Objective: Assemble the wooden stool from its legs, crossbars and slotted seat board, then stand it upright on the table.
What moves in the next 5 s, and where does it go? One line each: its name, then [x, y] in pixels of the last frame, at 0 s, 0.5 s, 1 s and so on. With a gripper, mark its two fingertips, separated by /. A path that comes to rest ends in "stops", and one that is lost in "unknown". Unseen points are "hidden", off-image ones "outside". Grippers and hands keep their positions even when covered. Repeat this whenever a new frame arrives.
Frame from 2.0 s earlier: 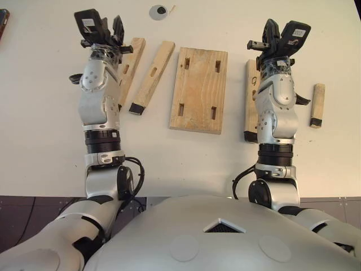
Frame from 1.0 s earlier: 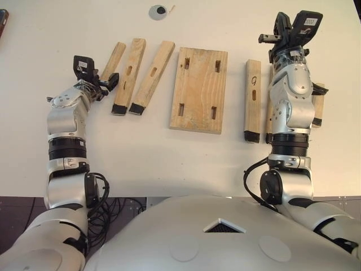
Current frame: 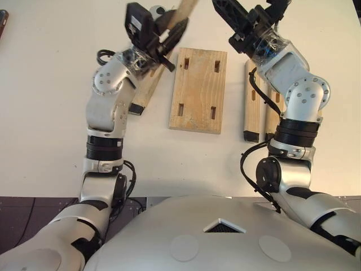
plain wooden crossbar: [184, 10] [207, 21] [215, 25] [358, 46] [312, 75] [300, 84] [310, 78] [316, 79] [315, 80] [316, 81] [326, 55]
slotted wooden leg with black tip: [274, 103] [274, 103] [274, 103] [274, 103] [268, 103] [272, 103] [290, 101] [297, 100] [297, 100] [297, 100] [304, 73]
left gripper: [174, 10]/[188, 18] [195, 27]/[207, 36] [191, 36]/[202, 47] [151, 30]/[161, 32] [126, 32]/[133, 33] [132, 34]/[138, 35] [137, 34]/[143, 34] [135, 32]/[142, 33] [133, 38]/[139, 38] [132, 50]/[138, 50] [131, 42]/[138, 42]
right gripper: [212, 0]/[231, 0] [223, 0]/[238, 0] [231, 0]/[240, 0] outside [334, 54]/[345, 57] [318, 64]/[328, 66] [318, 57]/[330, 62] [320, 66]/[332, 69] [297, 91]/[312, 91] [287, 104]/[308, 100] [293, 89]/[315, 85]

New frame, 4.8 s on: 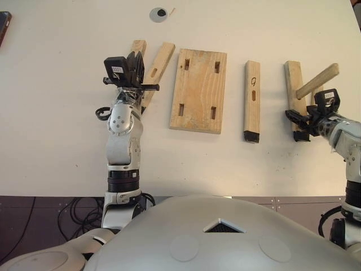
slotted wooden seat board: [199, 90] [199, 90] [199, 90] [199, 90] [199, 90] [199, 90] [199, 90] [199, 89] [200, 83] stops
plain wooden crossbar: [318, 81] [338, 16] hidden hidden [193, 15] [196, 37] [199, 65] [205, 83] [211, 83] [214, 82] [214, 85]
slotted wooden leg with black tip: [297, 100] [315, 31] [236, 10] [191, 20] [155, 37] [150, 51] [154, 63] [161, 74] [167, 75] [169, 77] [169, 81]
left gripper: [134, 51]/[140, 51] [126, 29]/[135, 28] outside outside [121, 0]/[141, 0] [140, 14]/[154, 23] [163, 30]/[170, 51] [180, 50]/[183, 75] [167, 72]/[173, 98] [131, 81]/[146, 96] outside
right gripper: [285, 112]/[306, 107] [305, 54]/[328, 51] [237, 33]/[254, 13] [228, 40]/[241, 21] [234, 56]/[243, 41] [243, 48]/[250, 38] [253, 35]/[258, 30] [250, 44]/[255, 41] [245, 54]/[250, 51] [259, 43]/[264, 41] outside

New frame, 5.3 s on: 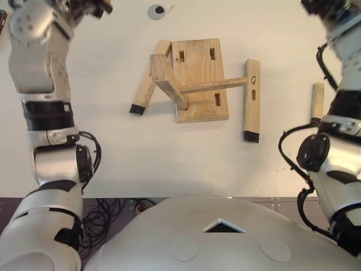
wooden leg marked 1: hidden [219, 63] [219, 63] [219, 63] [220, 55] [215, 47] [211, 44] [212, 44] [210, 31] [206, 8] hidden
left gripper: outside outside [181, 40]/[184, 51] [182, 62]/[182, 77] [186, 52]/[189, 67] [178, 54]/[179, 62] [175, 58]/[177, 66] [182, 54]/[192, 66] [185, 40]/[196, 52] [183, 17]/[193, 29] outside
right gripper: outside outside outside [302, 0]/[316, 0] [290, 0]/[303, 0] [276, 0]/[286, 0] [268, 0]/[276, 0] [262, 0]/[270, 0] [260, 0]/[269, 0] [259, 0]/[271, 0] outside

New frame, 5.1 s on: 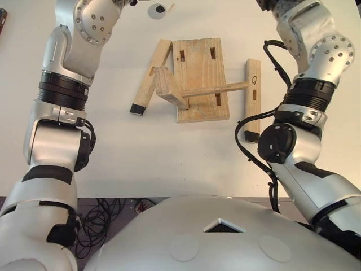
wooden leg marked 1: hidden hidden hidden hidden hidden [275, 48] [265, 57] [261, 53] [263, 56] [265, 52] [263, 60]
left gripper: outside outside outside outside outside [157, 0]/[182, 15] [146, 0]/[170, 16] [150, 19]/[173, 34] [151, 20]/[174, 36] [150, 20]/[174, 34] [154, 16]/[177, 28]
right gripper: outside outside outside outside outside [298, 6]/[302, 3] [277, 33]/[276, 17] [268, 40]/[266, 20] [269, 52]/[266, 29] [271, 48]/[268, 25] [269, 57]/[266, 33]

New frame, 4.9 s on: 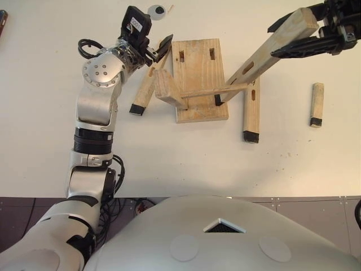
slotted wooden seat board: [200, 81] [197, 82] [197, 82] [197, 82] [197, 81] [197, 79] [196, 77] [194, 75] [190, 70] [186, 60] [186, 60]
plain wooden crossbar: [214, 90] [214, 93] [214, 92] [213, 92] [210, 89] [206, 84] [201, 80] [195, 75] [188, 69] [183, 55] [181, 52]
slotted wooden leg with black tip: [170, 90] [171, 95] [170, 94] [170, 93] [168, 89] [166, 85] [163, 81] [155, 71] [144, 56] [140, 42] [143, 40]
wooden leg marked 1: [265, 58] [258, 66] [255, 66] [252, 67] [249, 67] [246, 67] [243, 66] [238, 64] [232, 59] [226, 45] [221, 44]
left gripper: [150, 20]/[173, 34] [172, 0]/[195, 5] [195, 33]/[210, 41] [218, 65]/[225, 78] [225, 77]/[229, 91] [222, 75]/[225, 87] [219, 72]/[221, 83] [219, 52]/[222, 66] [194, 23]/[201, 37] [62, 0]/[85, 0] [120, 28]/[128, 31]
right gripper: [271, 54]/[267, 30] [262, 68]/[258, 43] [258, 69]/[256, 43] [254, 70]/[253, 43] [249, 70]/[249, 43] [245, 70]/[245, 43] [240, 70]/[241, 43] [229, 79]/[230, 50] [217, 81]/[220, 49] [215, 31]/[231, 0] [278, 1]/[293, 0]

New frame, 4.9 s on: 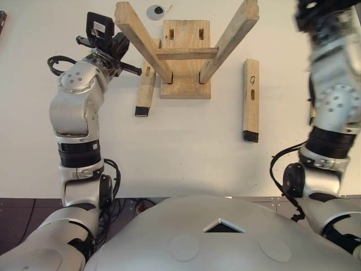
slotted wooden seat board: [186, 59] [184, 60] [201, 71] [200, 71] [199, 71] [202, 78] [206, 86] [208, 91] stops
plain wooden crossbar: [187, 54] [160, 45] [164, 34] [164, 34] [162, 34] [178, 31] [197, 26] [209, 24] stops
slotted wooden leg with black tip: [144, 43] [138, 26] [164, 20] [163, 20] [162, 20] [186, 22] [217, 24] [236, 25] stops
wooden leg marked 1: [230, 41] [186, 56] [166, 56] [165, 56] [163, 57] [168, 48] [174, 36] [178, 29] stops
slotted wooden leg with black tip: [148, 77] [137, 70] [129, 62] [141, 69] [144, 71] stops
left gripper: [121, 33]/[129, 36] [117, 7]/[124, 10] [92, 41]/[99, 41] [118, 74]/[125, 76] [152, 102]/[156, 106] [149, 84]/[154, 88] [137, 55]/[142, 57] [118, 41]/[124, 41] [100, 45]/[106, 42] [111, 25]/[125, 23] [130, 0]/[155, 0]
right gripper: [299, 0]/[316, 0] [196, 3]/[203, 1] [212, 0]/[220, 0] [231, 69]/[235, 66] [223, 79]/[228, 76] [242, 59]/[247, 56] [269, 36]/[275, 32] [298, 53]/[309, 49] [314, 111]/[326, 106] [314, 78]/[318, 72] [316, 0]/[327, 0]

